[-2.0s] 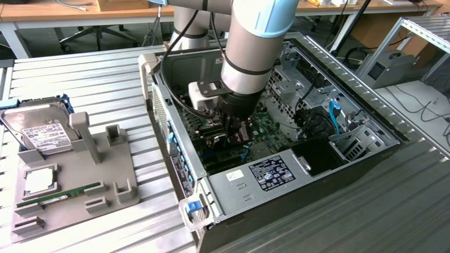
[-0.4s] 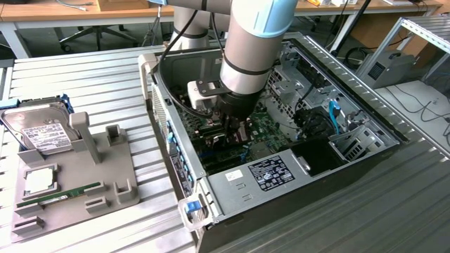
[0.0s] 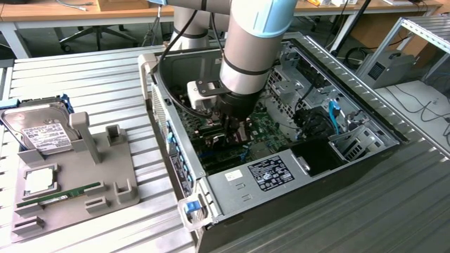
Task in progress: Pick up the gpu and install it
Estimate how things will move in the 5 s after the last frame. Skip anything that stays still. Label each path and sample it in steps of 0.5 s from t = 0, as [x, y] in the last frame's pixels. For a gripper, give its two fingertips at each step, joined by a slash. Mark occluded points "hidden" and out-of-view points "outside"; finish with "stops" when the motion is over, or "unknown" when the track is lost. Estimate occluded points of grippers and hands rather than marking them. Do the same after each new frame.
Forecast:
gripper: [223, 136]/[225, 142] [223, 136]/[225, 142] [223, 137]/[225, 143] [223, 137]/[225, 143] [223, 137]/[225, 143] [223, 137]/[225, 143] [221, 132]/[226, 146] [220, 129]/[228, 149] [221, 128]/[228, 148] [222, 123]/[229, 143] [222, 121]/[230, 141]

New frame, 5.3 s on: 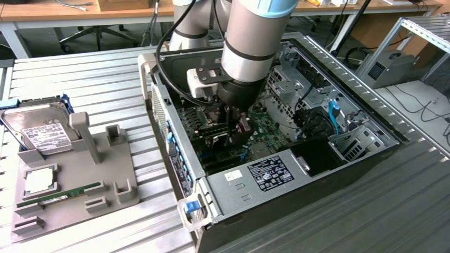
gripper: [222, 121]/[230, 141] [222, 121]/[230, 141] [222, 121]/[230, 141] [220, 122]/[230, 142] [220, 124]/[229, 142] [222, 128]/[227, 139] stops

